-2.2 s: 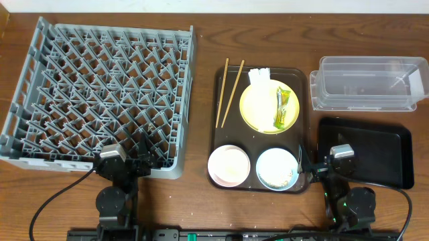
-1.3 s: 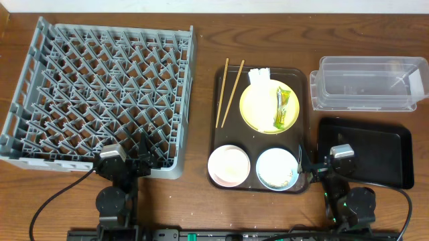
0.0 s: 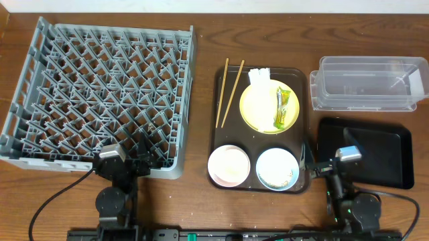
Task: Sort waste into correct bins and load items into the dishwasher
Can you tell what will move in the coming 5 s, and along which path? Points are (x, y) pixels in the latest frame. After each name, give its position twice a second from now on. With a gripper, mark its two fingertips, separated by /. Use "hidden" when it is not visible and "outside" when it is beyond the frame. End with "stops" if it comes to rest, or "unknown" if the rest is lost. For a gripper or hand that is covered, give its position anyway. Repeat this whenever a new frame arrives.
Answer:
white paper napkin: (263, 96) (263, 96) (263, 96) (263, 97) (263, 99) (288, 94) (355, 91) (354, 97) (355, 98) stops
green and yellow snack wrapper: (282, 108) (282, 108) (282, 108) (282, 108) (282, 108) (282, 108) (282, 108) (282, 108) (298, 103) (319, 98) (340, 92)
robot's left gripper: (110, 140)/(141, 134) (99, 121)/(134, 115) (113, 94)/(148, 89) (131, 97)/(163, 93) (133, 100)/(164, 96) (133, 101)/(164, 96) stops
robot's right gripper: (304, 136)/(342, 130) (313, 113)/(357, 103) (275, 82)/(308, 64) (248, 90)/(275, 83) (255, 102)/(258, 101) (298, 59)/(298, 59) (361, 69)/(371, 84) (296, 68)/(316, 75) (271, 101)/(286, 103) (294, 86)/(294, 86) (352, 74)/(362, 87)

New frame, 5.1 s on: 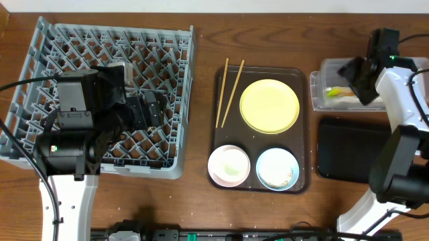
white cup: (231, 165) (232, 163) (233, 162) (236, 156) (229, 117) (218, 88) (189, 98) (160, 108) (125, 122) (92, 138) (99, 143)
robot's left gripper: (133, 104)/(165, 99) (132, 104)/(163, 99) (129, 105)/(161, 100) (132, 106)/(162, 101) (172, 81)/(192, 81) (207, 89)/(219, 93) (214, 92)/(223, 96) (174, 107)/(191, 102) (79, 144)/(96, 123) (81, 146)/(97, 128) (85, 153)/(107, 127)
robot's right gripper: (344, 74)/(361, 95) (304, 75)/(325, 80) (236, 148)/(248, 139) (245, 152)/(245, 152) (253, 73)/(253, 73) (227, 84)/(227, 84) (221, 87)/(222, 81) (251, 73)/(264, 74) (251, 103)/(278, 103) (245, 108)/(273, 105) (246, 110)/(274, 108)

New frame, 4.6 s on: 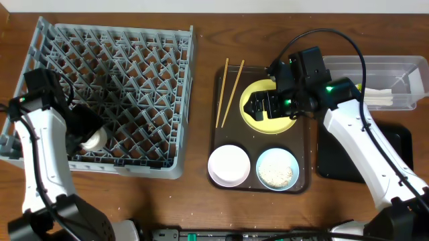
white cup: (92, 138) (101, 145) (104, 147) stops
light blue bowl: (278, 169) (278, 169) (278, 169) (277, 169) (276, 169) (275, 169) (283, 162) (286, 161) (294, 152) (303, 140) (322, 131)
rice and food scraps: (276, 173) (276, 173) (276, 173) (276, 173) (275, 173) (274, 172) (282, 166) (285, 164) (294, 155) (304, 143) (325, 140)
robot's left gripper: (82, 147)/(98, 128) (87, 154)/(110, 128) (120, 116)/(150, 104) stops
robot's right gripper: (245, 109)/(273, 106) (248, 113)/(276, 111) (260, 145)/(279, 143) (255, 160)/(272, 163) (257, 157)/(265, 160) (255, 154)/(266, 158) (262, 157)/(263, 157) (264, 156)/(266, 157) (269, 158)/(269, 158) (268, 144)/(268, 144) (312, 122)/(312, 122)

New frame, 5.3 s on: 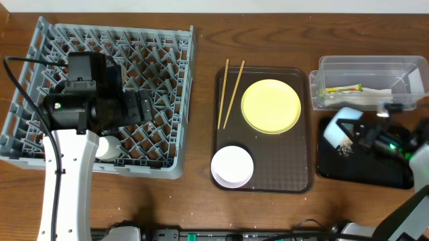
light blue bowl: (343, 127) (352, 129) (352, 129) (349, 130) (326, 145) (289, 157) (288, 159) (287, 161) stops
rice and food scraps: (345, 144) (349, 157) stops
wooden chopstick: (234, 94) (234, 94) (234, 94) (234, 94) (234, 94) (234, 94) (234, 94) (234, 94) (234, 94) (235, 94) (231, 86)
robot's left gripper: (117, 115)/(151, 107) (117, 115)/(151, 107) (117, 115)/(151, 107) (117, 115)/(151, 107) (118, 114)/(152, 106) (125, 111)/(159, 104) (147, 99)/(180, 97) (216, 95)/(238, 102) (227, 100)/(238, 105) (228, 100)/(237, 104) (231, 98)/(233, 99)
robot's right gripper: (339, 121)/(339, 121) (350, 125)/(350, 125) (350, 125)/(350, 125) (347, 126)/(347, 126) (314, 141)/(314, 141) (269, 162)/(269, 162) (266, 143)/(283, 142) (306, 109)/(322, 116) (304, 114)/(320, 121) stops

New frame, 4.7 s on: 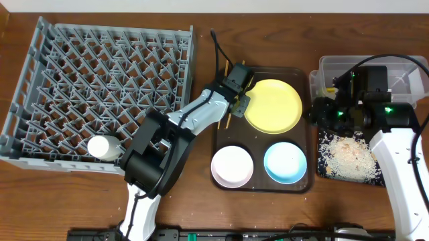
wooden chopstick: (235, 94) (228, 80) (177, 83) (178, 88) hidden hidden (178, 97) hidden (178, 97) stops
wooden chopstick: (223, 94) (223, 94) (223, 94) (223, 94) (223, 94) (224, 94) (225, 94) (225, 85) (167, 82) (173, 90) (178, 97)
robot's left gripper: (231, 101)/(235, 102) (221, 87)/(223, 87) (173, 95)/(175, 95) (176, 95)/(184, 96) (215, 86)/(230, 91) (218, 97)/(228, 100) (222, 100)/(226, 101) (220, 89)/(222, 89) (167, 92)/(169, 92) (171, 101)/(179, 103) (202, 82)/(216, 86)

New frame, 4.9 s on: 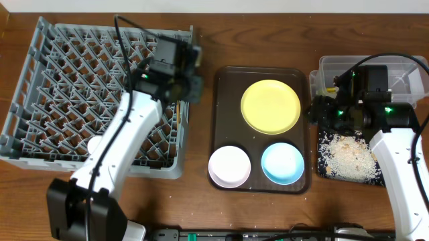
light blue bowl: (283, 163) (283, 163) (283, 163) (281, 164) (275, 165) hidden hidden (148, 61) (152, 63) (161, 67) (170, 74)
robot's left gripper: (189, 84)/(201, 87) (223, 101)/(238, 106) (250, 118)/(265, 124) (260, 144)/(272, 153) (262, 153)/(263, 154) (221, 96)/(222, 96) (130, 59)/(131, 60) (135, 55)/(136, 55) (137, 57)/(138, 57) (149, 58)/(158, 63) (192, 71)/(204, 79)
robot's right gripper: (304, 112)/(322, 119) (301, 123)/(321, 130) (305, 121)/(330, 132) (334, 113)/(357, 136) (333, 112)/(356, 135) stops

